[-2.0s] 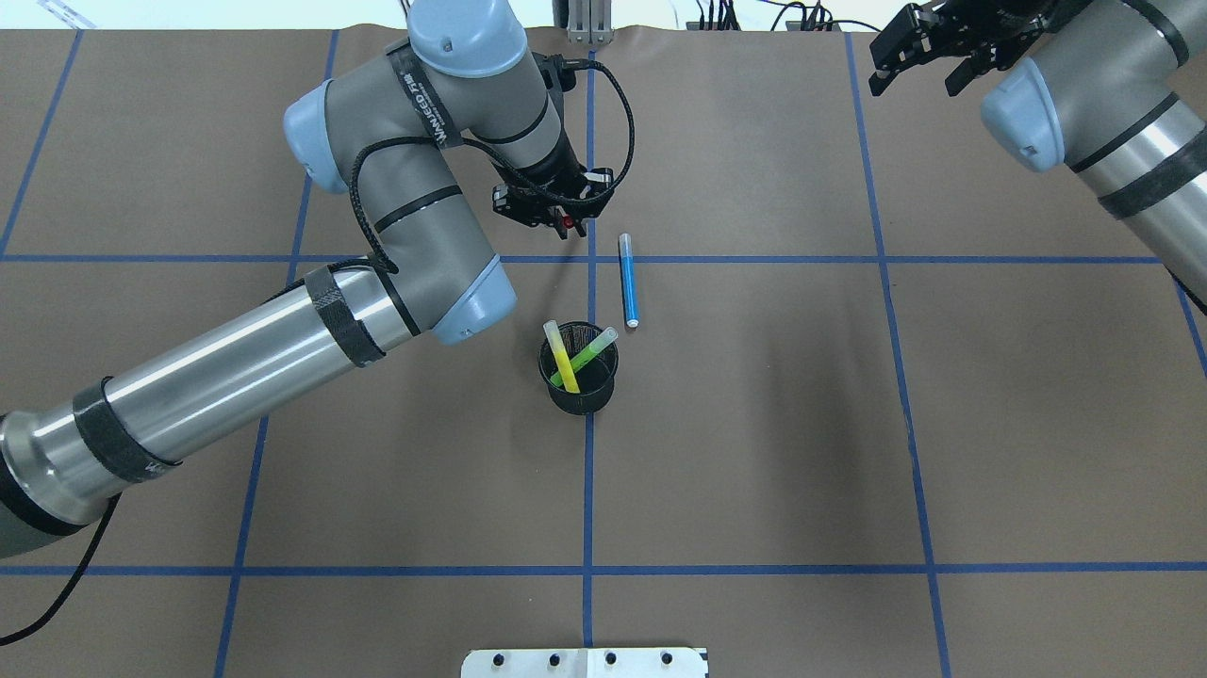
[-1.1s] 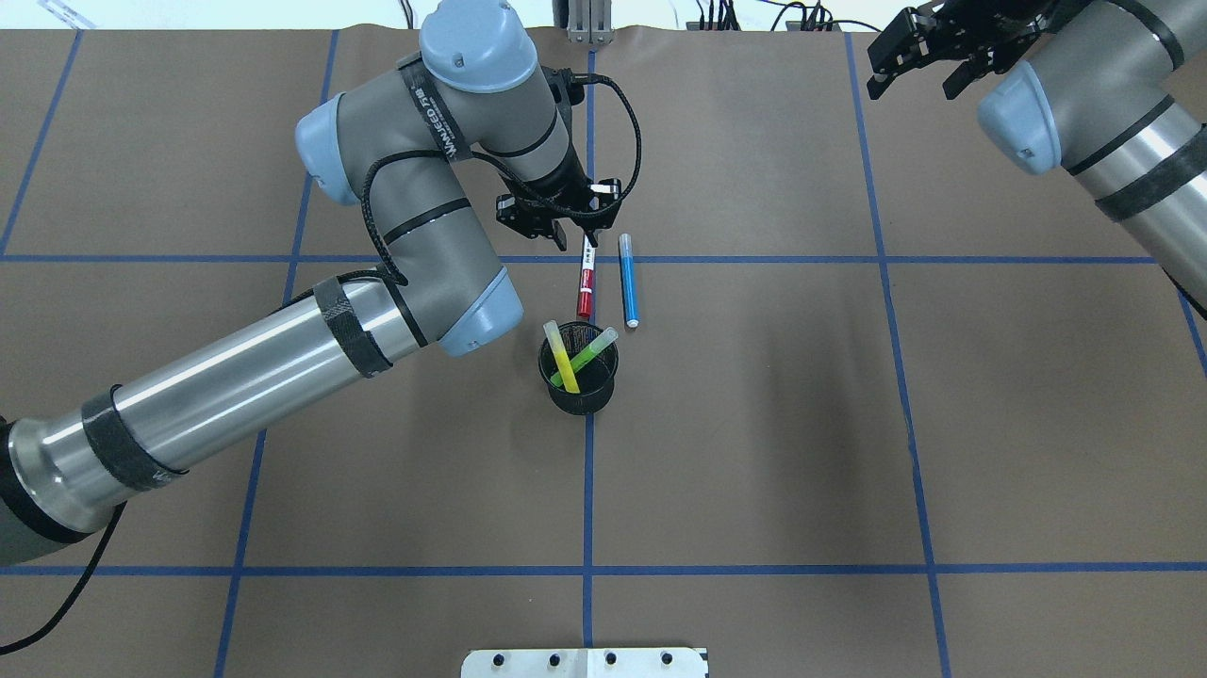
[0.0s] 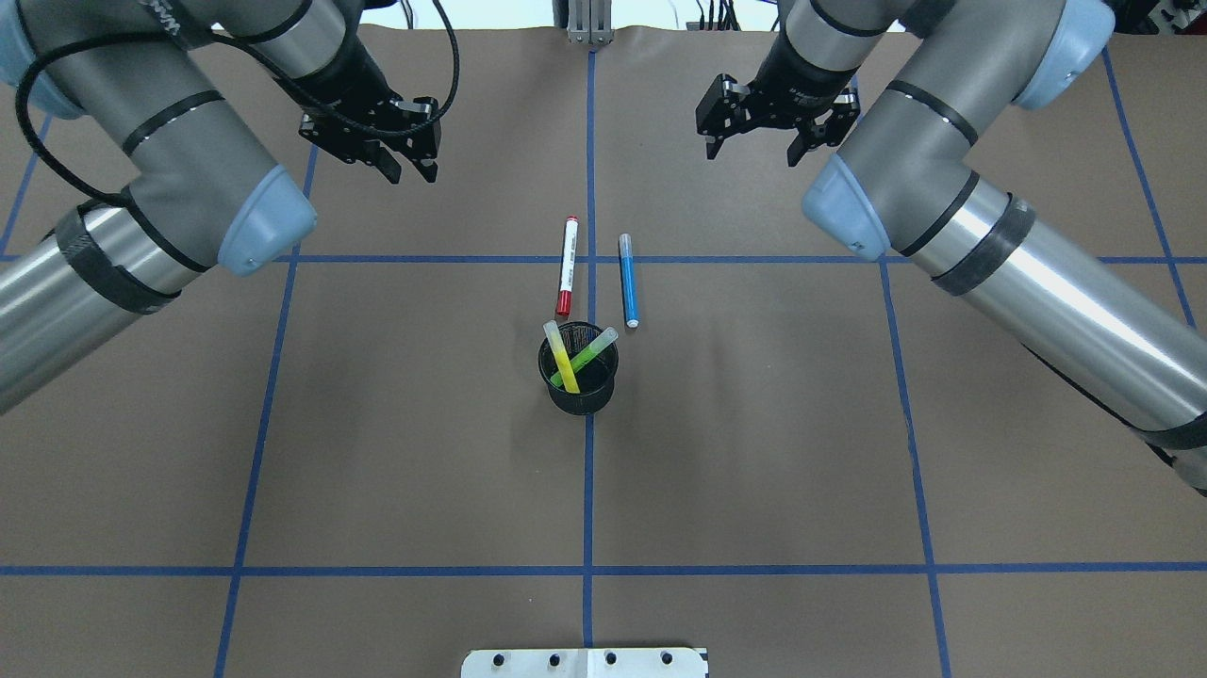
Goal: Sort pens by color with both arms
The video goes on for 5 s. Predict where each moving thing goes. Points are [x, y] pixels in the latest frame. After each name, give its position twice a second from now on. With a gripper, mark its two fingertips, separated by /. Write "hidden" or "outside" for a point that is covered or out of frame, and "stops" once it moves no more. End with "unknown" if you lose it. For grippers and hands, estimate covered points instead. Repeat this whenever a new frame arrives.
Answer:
robot's left gripper: [401, 179]/[435, 178] [325, 160]/[359, 162] [283, 154]/[316, 159] [277, 153]/[311, 157] [245, 146]/[278, 152] [202, 135]/[235, 144] [191, 142]/[223, 150] stops
robot's right gripper: [713, 154]/[787, 160] [653, 208]/[727, 228] [622, 257]/[698, 267] [596, 301]/[673, 311] [608, 306]/[680, 337] [633, 318]/[696, 360] [609, 309]/[672, 354] [586, 310]/[646, 351] [577, 315]/[632, 351] [586, 309]/[632, 337] [586, 323]/[623, 345]

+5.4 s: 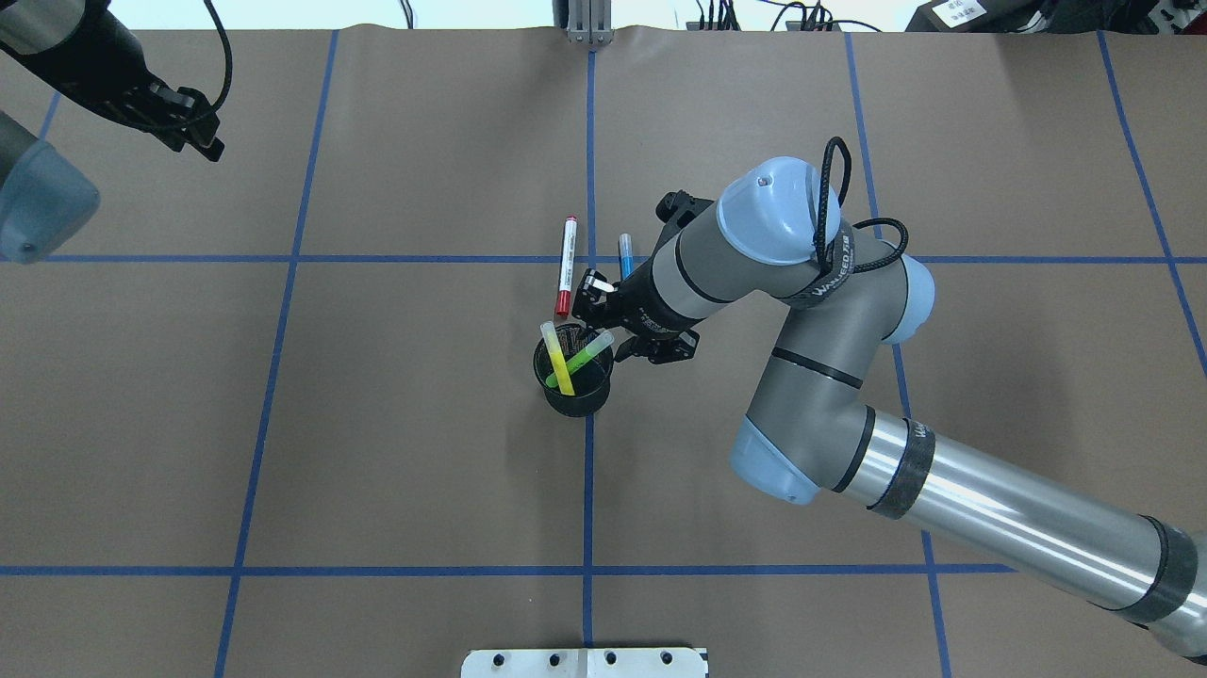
green highlighter: [579, 360] [579, 360] [579, 360] [579, 359] [579, 358] [581, 354] [594, 318] [610, 267] [587, 237] [560, 208] [549, 194]
robot's left gripper: [184, 146]/[219, 156] [181, 145]/[217, 155] [181, 145]/[217, 156] [181, 147]/[217, 157] [177, 150]/[213, 160] [178, 152]/[214, 162] [185, 160]/[222, 170] [196, 170]/[233, 181] [201, 180]/[238, 191] [205, 186]/[243, 197] [206, 188]/[244, 200]
robot's right gripper: [582, 332]/[617, 352] [578, 332]/[612, 352] [579, 330]/[612, 349] [583, 332]/[609, 347] [592, 336]/[604, 343] [591, 333]/[603, 340] [605, 295]/[617, 303] [623, 242]/[635, 251] [602, 213]/[615, 221] [562, 176]/[575, 184] [551, 180]/[564, 185]

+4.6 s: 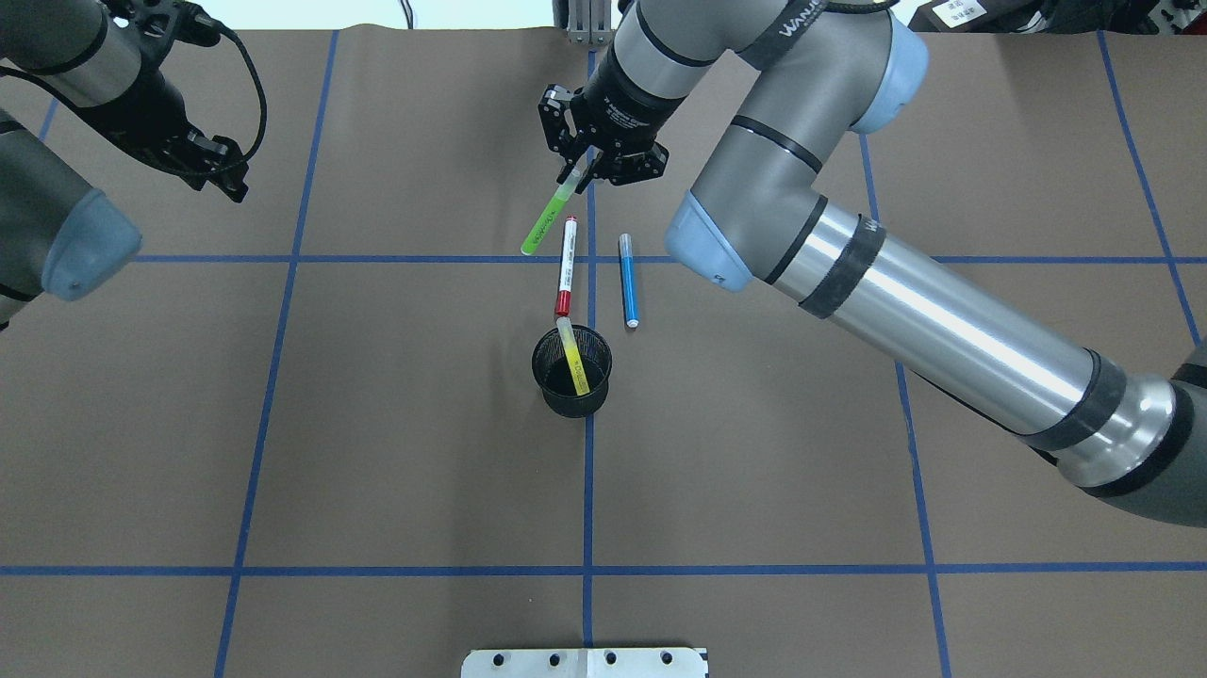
red and white marker: [566, 266] [566, 266] [566, 266] [566, 266] [566, 266] [570, 269] [595, 270] [611, 270] stops
green highlighter: [556, 203] [547, 204] [541, 232] [536, 250] [532, 262] [540, 268] [505, 258] [460, 246] [437, 241] [434, 241] hidden
robot's left gripper: [205, 186]/[243, 198] [206, 188]/[244, 200] [205, 188]/[244, 200] [204, 189]/[243, 201] [204, 190]/[242, 201] [204, 190]/[242, 202] [210, 187]/[249, 199] [254, 185]/[295, 192] [329, 230]/[372, 227] [433, 308]/[477, 294] [499, 343]/[541, 324]
robot's right gripper: [559, 174]/[573, 181] [549, 185]/[562, 190] [538, 208]/[552, 211] [531, 228]/[544, 228] [529, 239]/[543, 239] [524, 237]/[548, 238] [507, 218]/[574, 223] [594, 166]/[666, 178] [758, 139]/[825, 153] [875, 130]/[941, 141] [946, 147]/[1013, 148]

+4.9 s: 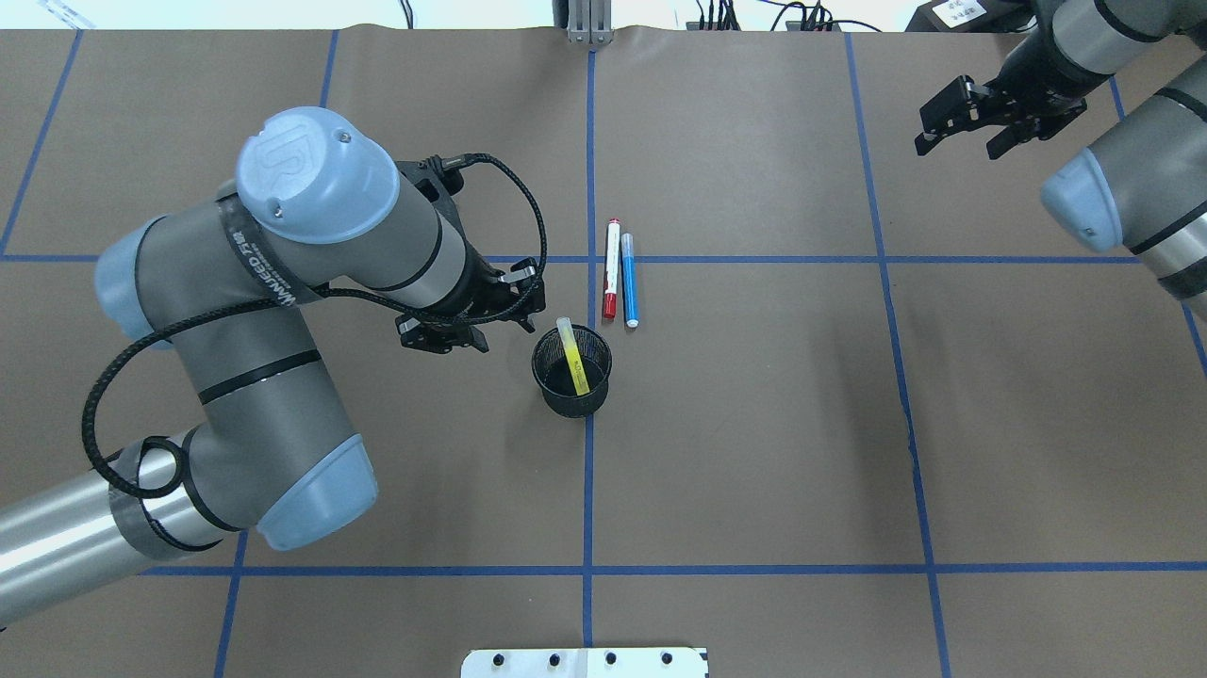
robot's left gripper: [484, 342]/[527, 324] [530, 325]/[570, 307] [549, 315]/[588, 297] [554, 310]/[592, 293] [544, 314]/[584, 297] [545, 340]/[587, 326] [552, 347]/[590, 335] [547, 334]/[586, 323] stops
robot's right gripper: [920, 148]/[986, 151] [1022, 129]/[1092, 123] [1056, 122]/[1128, 111] [1053, 126]/[1125, 114] [1049, 129]/[1120, 117] stops

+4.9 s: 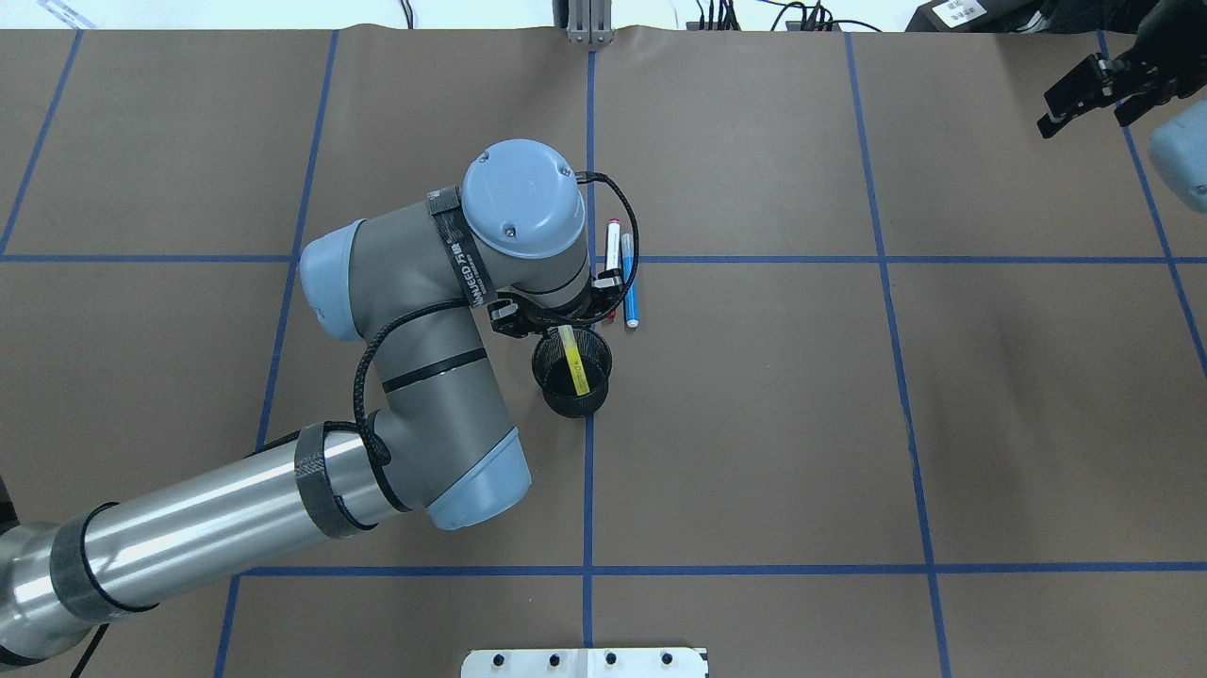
yellow highlighter: [571, 356] [571, 356] [571, 356] [571, 356] [574, 357] [575, 364] [541, 319] [482, 234] [411, 145] [372, 111] [369, 119]
robot's left gripper: [548, 331]/[585, 321] [549, 332]/[581, 323] [551, 333]/[579, 325] [556, 331]/[575, 326] [559, 331]/[572, 327] [563, 332]/[577, 328] [542, 320]/[557, 317] [495, 225]/[510, 222] [392, 101]/[407, 99] [350, 63]/[363, 63] [356, 80]/[369, 80]

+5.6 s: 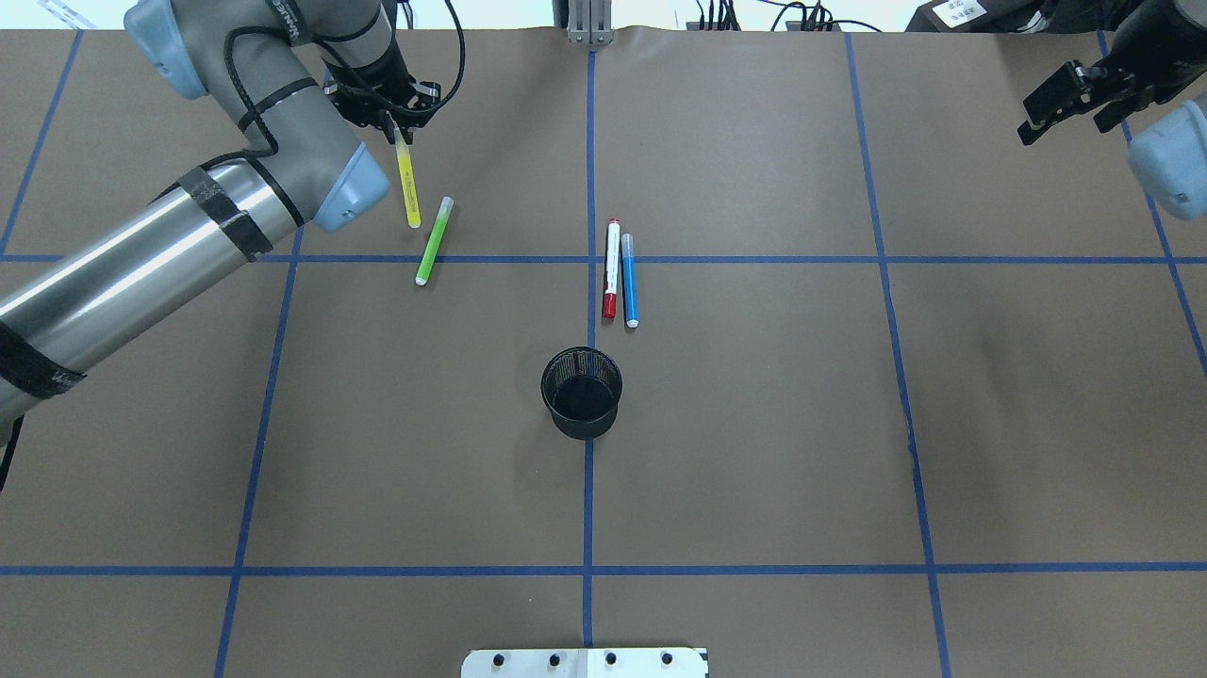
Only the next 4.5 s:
green highlighter: [434, 241] [435, 241] [453, 242] [477, 243] stops
yellow highlighter: [405, 175] [415, 192] [432, 198] [469, 201] [485, 205] [465, 190] [436, 188] [436, 206] [438, 224] [428, 237]
robot's left gripper: [396, 139]/[408, 140] [405, 157]/[418, 157] [431, 163]/[443, 163] [460, 164]/[472, 163] [473, 168]/[486, 167] [440, 146]/[453, 146] [422, 155]/[435, 155] [427, 170]/[440, 170] [428, 187]/[442, 188] [424, 189]/[446, 190]

